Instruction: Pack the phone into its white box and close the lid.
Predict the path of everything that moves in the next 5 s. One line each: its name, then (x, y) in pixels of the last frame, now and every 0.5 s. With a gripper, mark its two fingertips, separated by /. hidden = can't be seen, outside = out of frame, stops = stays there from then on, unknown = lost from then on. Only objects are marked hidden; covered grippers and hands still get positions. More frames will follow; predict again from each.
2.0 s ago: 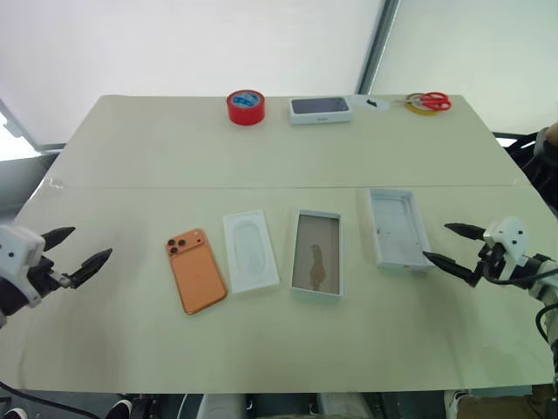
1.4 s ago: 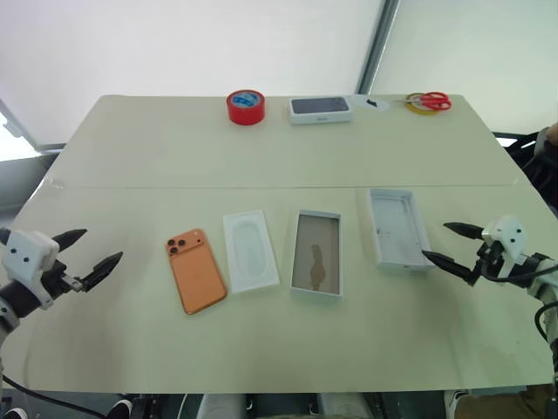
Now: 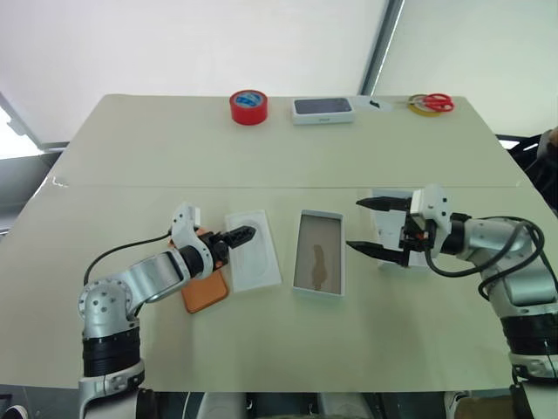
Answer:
white insert tray: (253, 251) (257, 249) (258, 243) (258, 221) (264, 212) (277, 212) (299, 230) (301, 233) (300, 233) (298, 233) (295, 234)
white box base with brown interior: (319, 254) (321, 254) (321, 254) (318, 251) (308, 242) (302, 237) (302, 237) (301, 236) (300, 236) (298, 236) (295, 236)
left gripper: (255, 229)/(254, 234) (249, 238)/(247, 242) (242, 240)/(240, 243) (243, 218)/(241, 221) (250, 210)/(248, 213) (262, 210)/(260, 214) (284, 224)/(282, 227) (281, 211)/(281, 217) (214, 203)/(232, 216) (190, 226)/(199, 235) (166, 249)/(166, 254)
right gripper: (356, 203)/(345, 242) (355, 204)/(345, 244) (342, 231)/(336, 271) (314, 276)/(315, 307) (306, 262)/(305, 290) (317, 239)/(315, 260) (353, 217)/(347, 237) (338, 218)/(333, 236) (293, 223)/(293, 226) (272, 217)/(272, 220) (251, 211)/(252, 213)

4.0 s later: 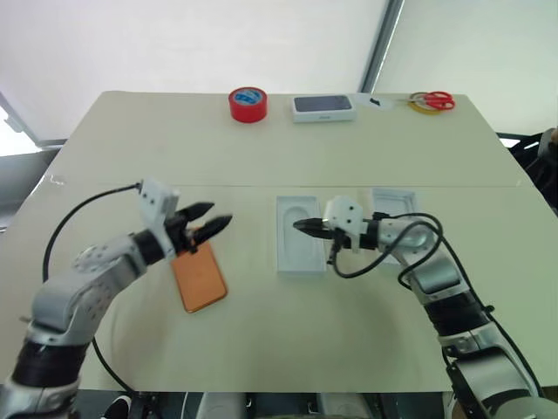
orange phone: (197, 270) (195, 271) (192, 273) (193, 272) (200, 267) (201, 261) (204, 266) (208, 263) (209, 261) (210, 256) (212, 249)
left gripper: (214, 203)/(232, 216) (190, 226)/(199, 235) (166, 249)/(166, 254) (164, 267)/(161, 273) (189, 246)/(186, 253) (208, 245)/(202, 254) (208, 256)/(203, 261) (208, 257)/(204, 260) (208, 254)/(205, 258) (209, 249)/(206, 252) (210, 243)/(207, 246)
right gripper: (293, 223)/(293, 226) (272, 217)/(272, 220) (251, 211)/(252, 213) (223, 239)/(223, 242) (220, 244)/(220, 247) (223, 243)/(223, 246) (224, 244)/(224, 247) (227, 242)/(227, 245) (230, 221)/(229, 245) (274, 250)/(275, 265) (293, 267)/(294, 273)

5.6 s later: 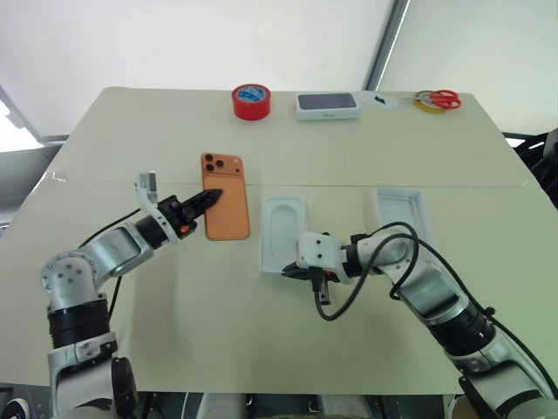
white insert tray: (284, 232) (282, 234) (281, 234) (281, 234) (282, 234) (286, 234) (314, 237) (361, 242) (371, 247) (368, 245) (364, 244)
orange phone: (225, 196) (248, 210) (282, 227) (282, 232) (281, 234) (285, 234) (314, 237) (361, 242) (371, 247) (367, 245) (363, 244)
white box base with brown interior: (284, 235) (282, 237) (281, 237) (281, 237) (282, 237) (286, 237) (314, 239) (360, 245) (371, 249) (368, 248) (364, 246)
white box lid with orange phone picture: (407, 230) (409, 230) (407, 230) (408, 230) (409, 230) (412, 232) (421, 235) (430, 237) (436, 237) (436, 237) (443, 233)
left gripper: (223, 190)/(220, 195) (246, 204)/(242, 209) (281, 221)/(277, 225) (275, 221)/(272, 225) (266, 218)/(263, 223) (248, 222)/(246, 224) (290, 229)/(289, 231) (335, 233)/(334, 235) (342, 241)/(341, 243) (332, 231)/(331, 235) (289, 214)/(293, 221)
right gripper: (282, 271)/(282, 274) (289, 249)/(289, 271) (326, 223)/(322, 242) (322, 219)/(317, 239) (317, 216)/(312, 236) (315, 228)/(315, 230) (338, 234)/(338, 237) (383, 234)/(383, 238) (389, 234)/(389, 237) (392, 237)/(392, 240) (403, 238)/(402, 241)

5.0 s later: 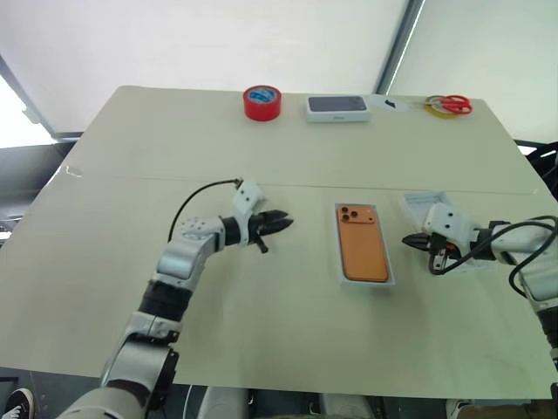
white box lid with orange phone picture: (443, 233) (445, 233) (442, 231) (437, 229) (433, 229) (369, 163) (309, 212) (321, 229) (346, 227) (338, 235) (351, 236)
left gripper: (289, 214)/(293, 221) (246, 201)/(262, 236) (232, 207)/(245, 248) (230, 211)/(242, 254) (235, 215)/(248, 258) (235, 203)/(252, 238) (244, 216)/(243, 218) (298, 214)/(297, 216) (327, 220)/(326, 222) (322, 218)/(321, 221) (313, 213)/(312, 216)
right gripper: (403, 238)/(402, 241) (410, 207)/(395, 230) (401, 230)/(396, 245) (397, 235)/(397, 239) (404, 230)/(405, 233) (350, 166)/(353, 170) (303, 213)/(304, 216) (313, 218)/(314, 221) (358, 212)/(361, 216) (372, 208)/(375, 212) (380, 215)/(381, 219)

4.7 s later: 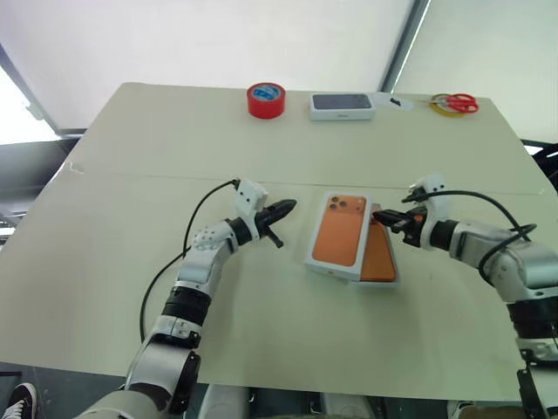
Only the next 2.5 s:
white box lid with orange phone picture: (339, 236) (362, 236) (371, 239) (372, 243) (370, 245) (367, 245)
left gripper: (296, 202)/(296, 204) (327, 223)/(326, 226) (341, 230)/(340, 233) (340, 206)/(339, 208) (321, 193)/(325, 202) (244, 198)/(260, 219)
right gripper: (372, 213)/(374, 216) (386, 218)/(387, 221) (393, 226)/(394, 229) (396, 217)/(396, 220) (387, 226)/(383, 232) (390, 209)/(376, 223)

